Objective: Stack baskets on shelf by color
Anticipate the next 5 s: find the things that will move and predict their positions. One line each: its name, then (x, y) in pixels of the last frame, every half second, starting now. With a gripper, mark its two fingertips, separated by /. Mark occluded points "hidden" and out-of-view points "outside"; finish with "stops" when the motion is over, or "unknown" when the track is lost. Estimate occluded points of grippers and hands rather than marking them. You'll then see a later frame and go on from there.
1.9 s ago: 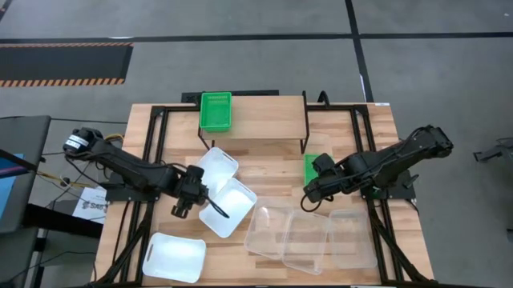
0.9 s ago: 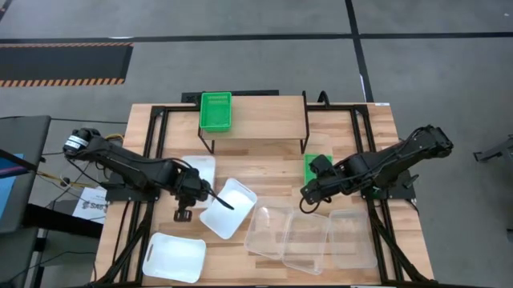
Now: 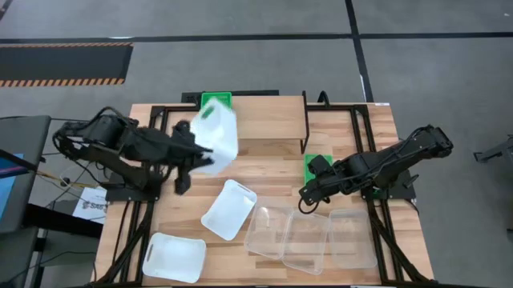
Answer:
white basket: (213, 136) (249, 98) (252, 99) (249, 106) stops
robot's left gripper: (215, 160)/(215, 160) (255, 126)/(255, 126) (254, 124)/(254, 124) (252, 130)/(252, 130) (250, 132)/(250, 132) (250, 125)/(250, 131) (255, 120)/(255, 130) (247, 116)/(247, 129) (216, 175)/(213, 189) (199, 217)/(197, 233) (188, 244)/(191, 258)
robot's right gripper: (307, 187)/(315, 181) (307, 187)/(315, 181) (307, 187)/(314, 181) (304, 188)/(312, 182) (304, 188)/(312, 182) (304, 188)/(312, 182) (304, 188)/(312, 182) (305, 188)/(312, 182) (304, 189)/(312, 183) (302, 189)/(309, 183) (291, 204)/(298, 198)

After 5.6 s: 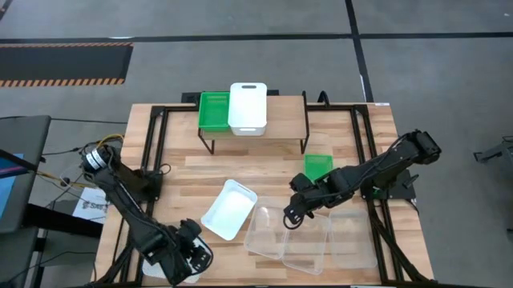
white basket: (174, 257) (174, 257) (172, 253) (177, 245) (191, 224) (228, 149) (241, 82) (245, 94) (246, 96) stops
robot's left gripper: (196, 247)/(205, 254) (198, 255)/(207, 262) (203, 259)/(203, 260) (200, 272)/(200, 272) (194, 259)/(194, 259) (230, 175)/(230, 175) (243, 110)/(243, 110) (245, 121)/(245, 121) stops
robot's right gripper: (291, 209)/(298, 203) (289, 210)/(296, 204) (289, 210)/(296, 204) (289, 210)/(296, 204) (289, 211)/(296, 205) (288, 208)/(295, 202) (286, 202)/(293, 195) (284, 194)/(291, 189) stops

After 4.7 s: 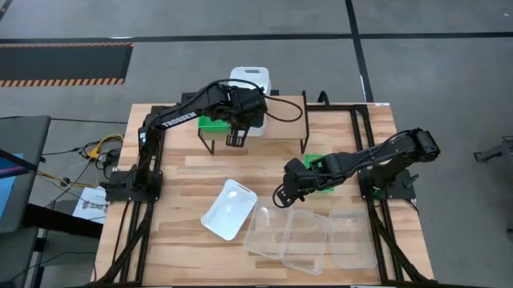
white basket: (248, 98) (248, 95) (248, 95) (248, 96) (243, 90) (240, 85) (239, 88) (241, 93) (241, 94) stops
robot's left gripper: (246, 123)/(246, 123) (246, 120)/(246, 120) (245, 122)/(245, 122) (244, 122)/(244, 122) (242, 114)/(242, 114) (240, 110)/(240, 110) (239, 116)/(239, 116) (241, 121)/(241, 121) (240, 121)/(240, 121) stops

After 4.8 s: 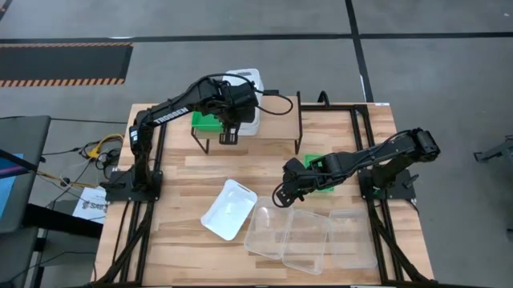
green basket: (319, 173) (319, 173) (319, 173) (319, 173) (319, 173) (319, 173) (319, 173) (319, 173) (319, 173) (313, 172) (290, 171)
robot's left gripper: (237, 121)/(237, 122) (236, 115)/(236, 120) (236, 108)/(236, 113) (227, 95)/(228, 100) (221, 86)/(223, 91) (221, 85)/(223, 90) (220, 85)/(222, 90) (226, 113)/(227, 118) (260, 137)/(261, 142) (263, 154)/(263, 158) (264, 152)/(264, 157)
robot's right gripper: (282, 193)/(289, 187) (282, 193)/(289, 187) (272, 175)/(279, 169) (266, 99)/(274, 96) (255, 93)/(263, 92) (257, 103)/(265, 101) (269, 99)/(278, 96) (313, 160)/(320, 152) (346, 189)/(355, 183) (335, 179)/(344, 175) (302, 187)/(309, 182)

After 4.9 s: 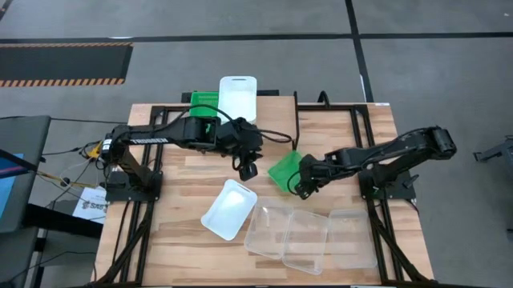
green basket: (290, 171) (291, 171) (292, 172) (292, 172) (286, 171) (279, 165) (242, 141) (187, 81) (199, 94) (204, 102) (204, 102)
robot's left gripper: (262, 151)/(263, 155) (277, 164)/(277, 169) (280, 178)/(278, 182) (278, 177)/(277, 180) (272, 185)/(271, 186) (276, 182)/(276, 182) (237, 162)/(237, 162) (194, 106)/(194, 106) (198, 112)/(198, 112) (203, 121)/(203, 121) (199, 120)/(199, 120)
robot's right gripper: (300, 187)/(306, 182) (315, 188)/(322, 184) (315, 196)/(323, 192) (312, 202)/(319, 198) (310, 203)/(317, 199) (310, 202)/(317, 198) (311, 202)/(317, 198) (309, 198)/(315, 194) stops

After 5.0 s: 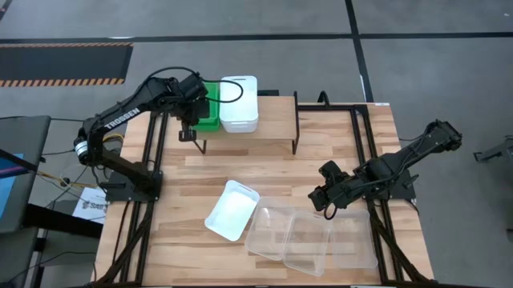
robot's left gripper: (199, 120)/(199, 120) (201, 120)/(201, 120) (202, 119)/(202, 119) (201, 115)/(201, 119) (200, 110)/(200, 117) (203, 104)/(205, 111) (203, 114)/(206, 121) (204, 102)/(207, 109) (218, 119)/(219, 119) (229, 176)/(228, 185) (218, 204)/(218, 214)
robot's right gripper: (308, 197)/(315, 193) (308, 197)/(315, 193) (308, 197)/(315, 193) (308, 197)/(315, 193) (308, 198)/(315, 193) (308, 197)/(315, 193) (308, 197)/(315, 193) (309, 199)/(315, 195) (309, 199)/(315, 194) (309, 199)/(315, 194) (282, 193)/(287, 187)

